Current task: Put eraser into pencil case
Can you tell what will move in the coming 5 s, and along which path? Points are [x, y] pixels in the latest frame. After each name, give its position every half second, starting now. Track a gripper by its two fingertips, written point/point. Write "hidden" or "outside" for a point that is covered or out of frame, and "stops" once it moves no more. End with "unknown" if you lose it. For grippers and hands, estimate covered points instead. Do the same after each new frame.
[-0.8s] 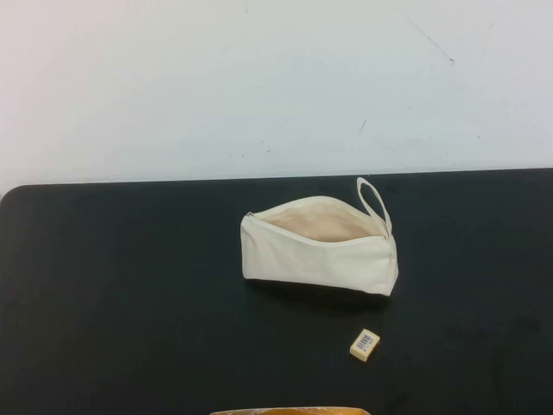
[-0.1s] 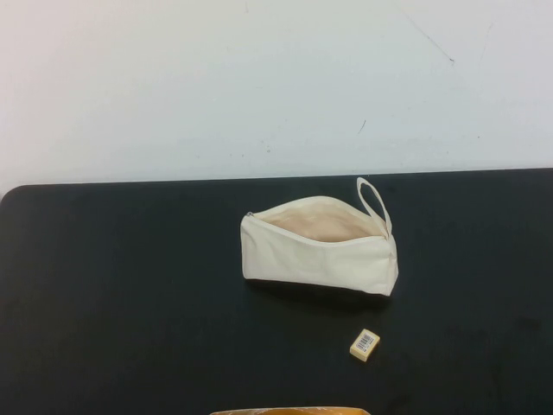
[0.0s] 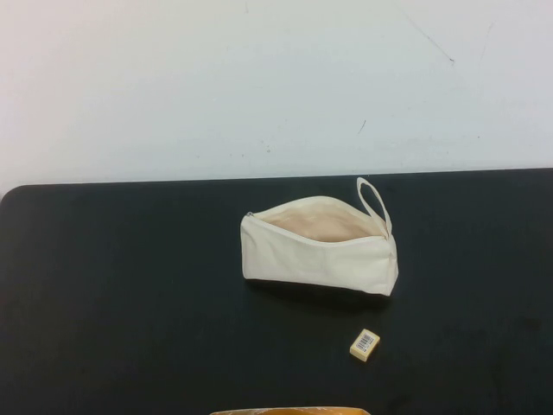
robot's right gripper: outside outside outside outside outside outside outside outside [432, 349]/[432, 349] [365, 351]/[385, 321] [353, 364]/[375, 334]

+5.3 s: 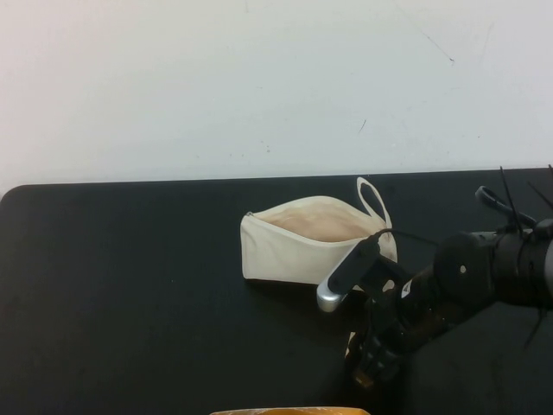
small yellow eraser with barcode: [359, 348] [325, 321] [305, 305] hidden hidden hidden hidden hidden hidden hidden hidden
robot's right gripper: [353, 366]/[372, 339] [339, 356]/[351, 339] [289, 257]/[300, 240] [314, 206]/[327, 185] [340, 176]/[349, 161] outside outside outside outside outside outside

